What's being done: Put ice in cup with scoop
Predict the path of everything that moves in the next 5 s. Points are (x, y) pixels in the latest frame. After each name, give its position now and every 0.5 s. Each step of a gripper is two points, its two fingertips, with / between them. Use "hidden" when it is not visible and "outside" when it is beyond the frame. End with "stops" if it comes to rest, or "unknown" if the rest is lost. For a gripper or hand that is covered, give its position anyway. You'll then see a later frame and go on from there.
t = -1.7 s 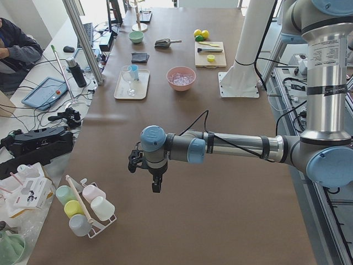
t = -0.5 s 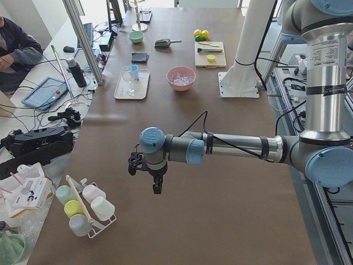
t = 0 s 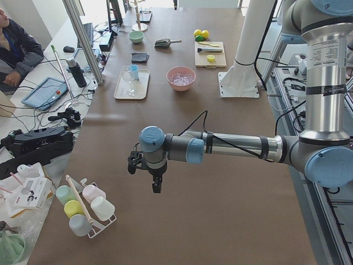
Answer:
metal scoop: (165, 43) (165, 43) (165, 43) (165, 43) (165, 43) (165, 43) (165, 41) (163, 34) (162, 28) (163, 26) (166, 27)
robot's left gripper: (159, 190)/(161, 171) (156, 185)/(159, 166) (152, 167)/(157, 151) (151, 146)/(160, 133) (157, 133)/(167, 121) (159, 129)/(170, 118) (165, 120)/(177, 111) (168, 106)/(181, 101) (176, 97)/(189, 95) (176, 95)/(189, 95) (172, 96)/(185, 96)
robot's right gripper: (175, 8)/(173, 4) (172, 17)/(171, 13) (172, 24)/(172, 20) (172, 34)/(172, 29) (175, 41)/(175, 36) (174, 44)/(174, 39) (174, 45)/(174, 41) (175, 42)/(175, 41) (173, 29)/(173, 28) (172, 25)/(171, 23) (174, 22)/(172, 21)

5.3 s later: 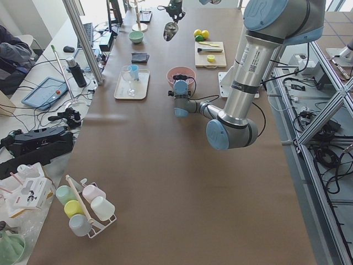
metal scoop: (171, 30) (176, 37) (181, 45) (182, 50) (180, 53) (179, 57) (178, 60) (177, 63) (176, 65) (177, 63) (178, 61)
robot's right gripper: (176, 22)/(173, 21) (175, 24)/(172, 24) (179, 30)/(176, 30) (184, 35)/(181, 35) (182, 37)/(179, 37) (180, 41)/(177, 41) (179, 42)/(176, 42) (178, 45)/(175, 45) (177, 47)/(174, 48) (176, 47)/(174, 47) (178, 44)/(175, 44)

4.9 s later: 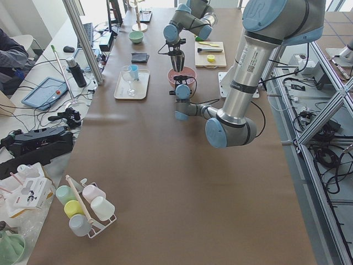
metal scoop: (178, 61) (179, 62) (180, 63) (180, 64) (179, 67) (179, 70) (178, 71) (179, 69) stops
robot's right gripper: (178, 44)/(175, 44) (179, 42)/(176, 42) (179, 43)/(176, 43) (181, 45)/(178, 46) (181, 48)/(178, 48) (180, 52)/(177, 52) (179, 56)/(177, 56) (181, 55)/(178, 55) stops

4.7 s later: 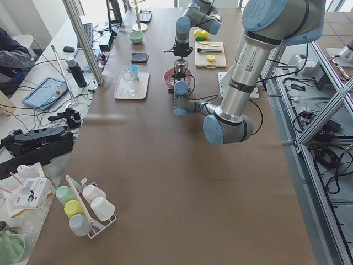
metal scoop: (180, 66) (179, 67) (179, 69) (178, 69) (177, 70) (176, 69) (176, 65) (174, 60) (173, 55) (170, 50) (169, 48)
robot's left gripper: (172, 92)/(184, 91) (172, 92)/(184, 91) (172, 92)/(184, 91) (172, 92)/(184, 91) (172, 92)/(184, 92) (173, 94)/(185, 93) (173, 94)/(186, 93) (173, 94)/(186, 94) (171, 97)/(183, 95) (167, 102)/(179, 100) (165, 105)/(178, 102)
robot's right gripper: (183, 55)/(181, 55) (183, 56)/(180, 56) (182, 59)/(179, 58) (182, 60)/(179, 60) (181, 62)/(178, 61) (181, 61)/(179, 61) (182, 61)/(179, 61) (183, 58)/(181, 57) (180, 53)/(178, 52) (178, 52)/(176, 51) (175, 50)/(173, 49)

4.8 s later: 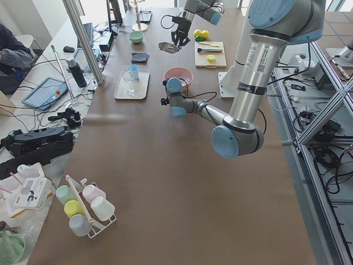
metal scoop: (169, 47) (170, 50) (172, 52) (173, 54) (175, 55) (176, 56) (177, 57) (179, 60) (180, 63) (180, 66) (178, 67)
robot's left gripper: (165, 104)/(178, 102) (164, 106)/(177, 103) (164, 105)/(177, 102) (164, 105)/(177, 102) (165, 105)/(177, 102) (165, 99)/(178, 96) (167, 94)/(179, 92) (172, 92)/(184, 90) stops
robot's right gripper: (177, 51)/(174, 50) (174, 49)/(171, 48) (176, 54)/(173, 53) (183, 49)/(180, 48) (188, 41)/(186, 40) (186, 40)/(184, 39) (184, 42)/(182, 41) (185, 45)/(182, 44) (186, 49)/(184, 49) (185, 53)/(182, 53) (183, 57)/(180, 56)

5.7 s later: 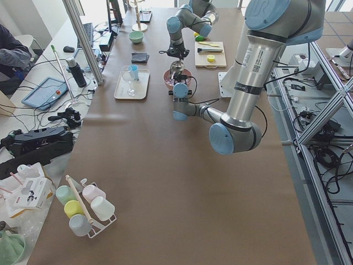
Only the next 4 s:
metal scoop: (176, 68) (175, 70) (174, 71) (172, 72) (171, 73) (169, 73) (170, 70) (166, 62) (159, 51)
robot's left gripper: (173, 93)/(186, 93) (170, 95)/(183, 95) (170, 96)/(182, 96) (170, 96)/(183, 96) (170, 97)/(183, 97) (170, 97)/(183, 97) (170, 98)/(183, 98) (169, 99)/(181, 100) (162, 104)/(175, 103)
robot's right gripper: (182, 58)/(180, 58) (181, 60)/(179, 60) (180, 62)/(177, 61) (179, 64)/(176, 63) (178, 65)/(175, 65) (176, 67)/(174, 66) (177, 65)/(175, 64) (177, 58)/(175, 57) (170, 50)/(168, 49)

